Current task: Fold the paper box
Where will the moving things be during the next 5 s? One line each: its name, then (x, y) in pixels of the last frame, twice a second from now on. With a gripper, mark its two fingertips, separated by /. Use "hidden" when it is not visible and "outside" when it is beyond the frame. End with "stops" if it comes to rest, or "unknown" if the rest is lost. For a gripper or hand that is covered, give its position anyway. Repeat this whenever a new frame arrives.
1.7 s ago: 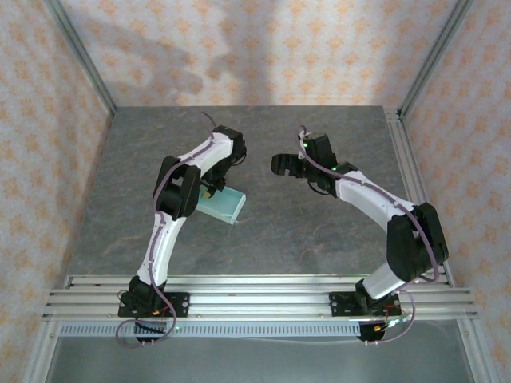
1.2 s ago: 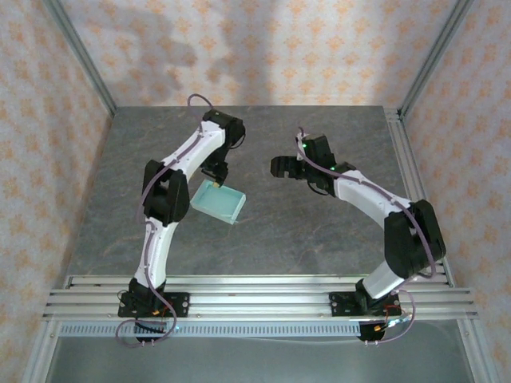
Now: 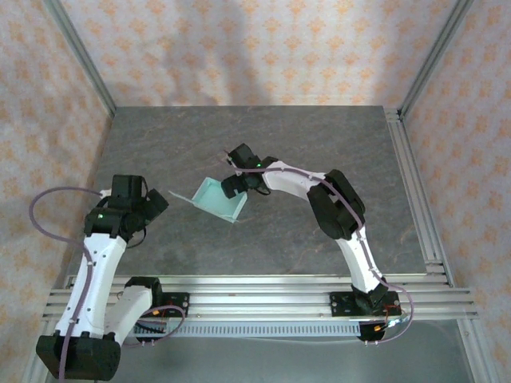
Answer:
mint green paper box: (216, 202) (238, 183) (243, 179) (252, 177) (258, 176) (258, 176) (257, 176) (257, 175) stops
robot's left gripper: (132, 225)/(157, 203) (151, 224)/(174, 204) (184, 201)/(201, 190) (222, 174)/(238, 167) (221, 169)/(239, 163) (186, 198)/(206, 189) (191, 205)/(211, 197) (192, 209)/(212, 201) stops
robot's right gripper: (229, 189)/(252, 177) (261, 183)/(285, 180) (281, 170)/(305, 173) (286, 177)/(311, 175) (288, 161)/(308, 149) (280, 169)/(288, 160) (274, 168)/(279, 161) (275, 170)/(278, 166) stops

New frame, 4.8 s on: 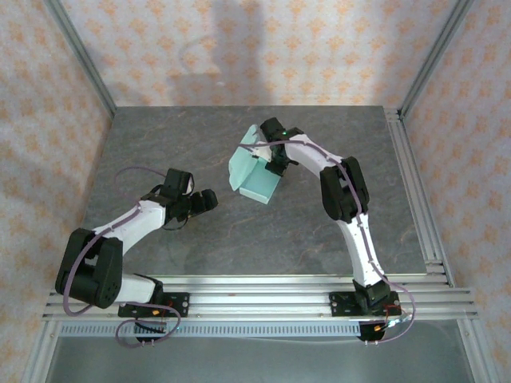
mint green paper box: (253, 172) (255, 175) (256, 178) (256, 180) stops
robot's left gripper: (193, 210)/(213, 201) (193, 208)/(213, 200) (193, 208)/(213, 200) (193, 207)/(213, 199) (191, 205)/(212, 197) (190, 203)/(211, 195) (195, 164)/(217, 167) (212, 163)/(223, 172) (215, 169)/(221, 174) (218, 174)/(219, 175) (223, 177)/(223, 177)
robot's right gripper: (277, 168)/(278, 168) (276, 171)/(280, 164) (276, 178)/(289, 165) (286, 155)/(302, 151) (284, 177)/(295, 174) (282, 196)/(294, 193) (287, 184)/(301, 181) (289, 181)/(303, 176) (290, 183)/(304, 178) (290, 184)/(304, 179) (289, 180)/(304, 174)

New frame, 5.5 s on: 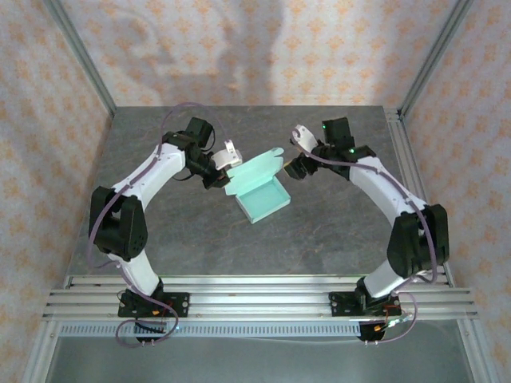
mint green paper box: (259, 185) (259, 187) (259, 187) (259, 188) (259, 188) (257, 182) (255, 169) (259, 161) (264, 160) (266, 162) (262, 164)
robot's left gripper: (228, 182)/(229, 182) (228, 180)/(229, 181) (228, 179)/(228, 179) (228, 178)/(228, 178) (228, 178)/(228, 178) (227, 173)/(227, 173) (230, 158)/(230, 158) (234, 149)/(234, 149) (241, 148)/(241, 148) (246, 152)/(246, 152) (245, 153)/(247, 153)
robot's right gripper: (286, 166)/(298, 151) (283, 163)/(287, 148) (283, 166)/(284, 160) (281, 168)/(281, 165) (283, 168)/(283, 167) (281, 168)/(281, 168) (280, 152)/(280, 152) (281, 149)/(281, 149) (285, 150)/(285, 150) (288, 156)/(288, 156) (286, 156)/(286, 156)

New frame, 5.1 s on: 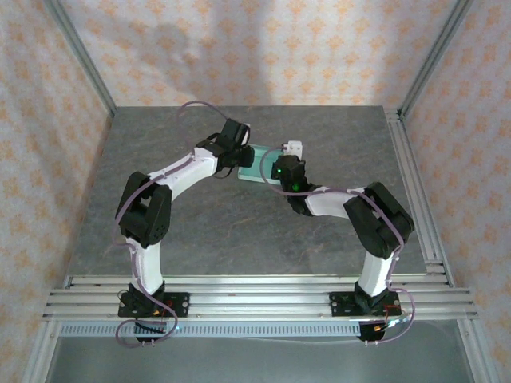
mint green paper box: (261, 164) (264, 157) (264, 160) (263, 164) (263, 163) (262, 163) (266, 162) (271, 162) (272, 163) (274, 167) (275, 170)
robot's left gripper: (242, 155)/(249, 156) (213, 147)/(235, 152) (227, 145)/(242, 156) (234, 149)/(239, 152) (236, 149)/(239, 150) (239, 147)/(239, 147) (243, 150)/(244, 150) (251, 151)/(251, 151) (253, 154)/(254, 154) (256, 162)/(257, 162) (255, 171)/(255, 171)
robot's right gripper: (284, 156)/(284, 156) (290, 154)/(290, 154) (292, 152)/(292, 152) (290, 157)/(290, 157) (289, 157)/(289, 157) (287, 157)/(287, 157) (290, 156)/(290, 156) (295, 154)/(295, 154) (296, 156)/(296, 156) (297, 162)/(297, 162) (296, 166)/(297, 166)

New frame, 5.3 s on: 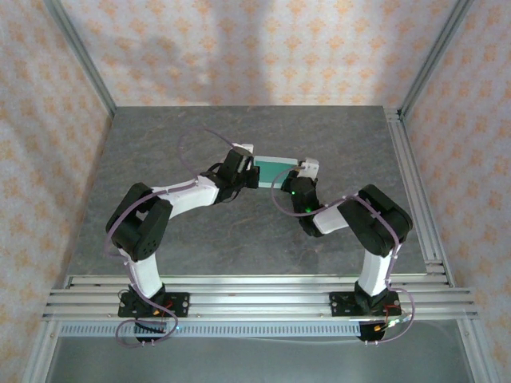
robot's left gripper: (255, 172)/(255, 172) (253, 174)/(253, 174) (254, 173)/(254, 173) (254, 172)/(255, 172) (249, 173)/(260, 175) (244, 174)/(268, 181) (234, 156)/(258, 152) (245, 175)/(258, 172) (250, 176)/(261, 173) (255, 171)/(261, 170) (255, 168)/(257, 168)
robot's right gripper: (296, 167)/(296, 167) (285, 168)/(302, 170) (285, 176)/(310, 177) (297, 175)/(325, 175) (304, 140)/(329, 149) (294, 151)/(315, 161) (293, 168)/(307, 172) (293, 171)/(305, 175) (294, 167)/(313, 173) stops

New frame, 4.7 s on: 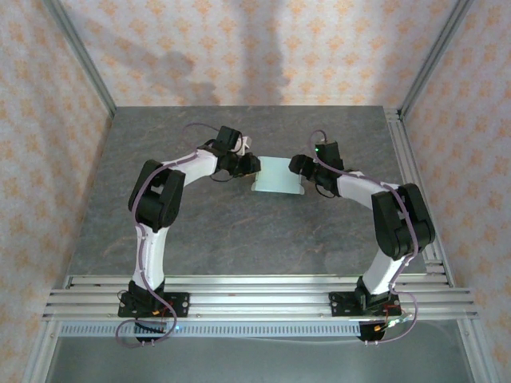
mint green paper box: (279, 175) (278, 172) (276, 169) (276, 167) (275, 167) (275, 166) (278, 162) (288, 147) stops
robot's left gripper: (256, 170)/(260, 168) (255, 168)/(256, 167) (253, 168)/(255, 167) (252, 167)/(254, 167) (252, 167)/(254, 167) (251, 168)/(254, 167) (235, 162)/(255, 159) (243, 149)/(266, 167) (254, 146)/(272, 167) (258, 148)/(270, 163) (260, 151)/(268, 160)
robot's right gripper: (294, 164)/(311, 172) (293, 164)/(310, 172) (288, 158)/(300, 168) (289, 154)/(300, 165) (288, 158)/(298, 168) (287, 157)/(293, 164) (290, 154)/(295, 160) (307, 140)/(310, 147) (306, 139)/(308, 147) (304, 146)/(304, 154) (304, 145)/(304, 153)

